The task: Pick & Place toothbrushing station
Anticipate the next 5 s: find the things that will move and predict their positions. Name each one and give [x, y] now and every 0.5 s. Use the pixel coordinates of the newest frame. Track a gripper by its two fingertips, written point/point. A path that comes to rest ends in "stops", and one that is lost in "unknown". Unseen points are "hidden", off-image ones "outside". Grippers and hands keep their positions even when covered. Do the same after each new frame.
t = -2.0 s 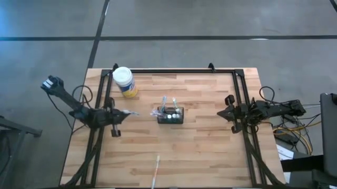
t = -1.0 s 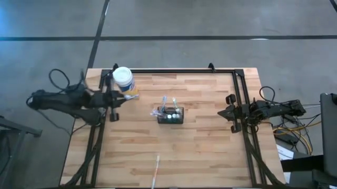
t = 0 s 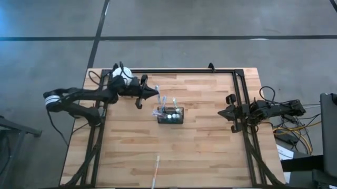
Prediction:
blue toothbrush: [158, 94] [160, 99] [161, 103] [162, 107] stops
robot's left gripper: [158, 91]/[158, 91] [160, 96]/[160, 96] [161, 100]/[161, 100] [164, 104]/[164, 104] [164, 104]/[163, 107] [160, 96]/[158, 104] [142, 99]/[142, 100] [138, 112]/[138, 112] [140, 112]/[140, 112] [135, 107]/[135, 108] [129, 108]/[129, 109]
robot's right gripper: [218, 113]/[218, 113] [218, 113]/[218, 113] [218, 113]/[218, 113] [218, 113]/[218, 113] [218, 113]/[218, 113] [218, 113]/[218, 113] [218, 113]/[218, 113] [218, 113]/[218, 113] [203, 113]/[203, 113] [173, 144]/[173, 144] [150, 164]/[150, 163]

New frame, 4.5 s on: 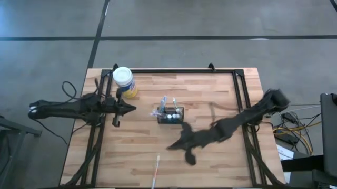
orange and white toothbrush: [156, 172] [156, 172] [156, 172] [156, 172] [156, 172] [157, 169] [162, 162] [167, 155] [165, 154] [165, 152] [163, 142]
robot's right gripper: [173, 144]/[173, 144] [150, 164]/[150, 163] [149, 169]/[153, 165] [153, 168]/[158, 165] [156, 165]/[160, 162] [157, 162]/[161, 159] [164, 153]/[167, 151] [163, 148]/[164, 146] [160, 153]/[165, 148] [163, 155]/[168, 151] [167, 152]/[167, 151]

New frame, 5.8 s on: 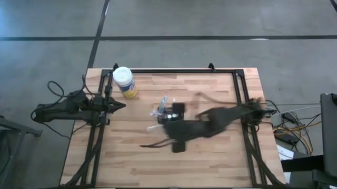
orange and white toothbrush: [160, 125] [182, 121] [198, 103] [189, 106] [183, 107] [179, 107] [178, 108] [177, 108] [178, 109] stops
robot's left gripper: [128, 106]/[128, 106] [127, 105]/[127, 106] [129, 105]/[129, 105] [134, 102]/[134, 102] stops
robot's right gripper: [163, 126]/[163, 126] [180, 118]/[180, 118] [196, 101]/[196, 100] [188, 103]/[188, 103] [181, 105]/[181, 105] [179, 106]/[179, 105] [178, 107]/[178, 106] [177, 107]/[177, 107] [177, 112]/[177, 109] [178, 110]/[178, 105] [180, 108]/[181, 104]

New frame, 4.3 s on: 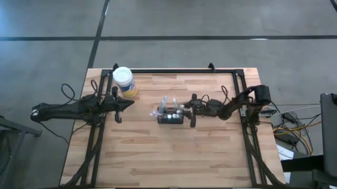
robot's left gripper: [135, 103]/[136, 103] [135, 103]/[136, 103] [136, 103]/[136, 103] [136, 103]/[136, 104] [135, 102]/[135, 103] [133, 95]/[133, 95] [147, 103]/[147, 103] [148, 109]/[148, 109] [138, 94]/[138, 94] [133, 98]/[133, 98] [134, 101]/[134, 101]
robot's right gripper: [177, 111]/[178, 106] [180, 108]/[180, 103] [179, 109]/[180, 107] [180, 112]/[180, 106] [186, 111]/[186, 103] [196, 104]/[196, 96] [197, 100]/[197, 100] [202, 106]/[202, 106] [206, 100]/[206, 100] stops

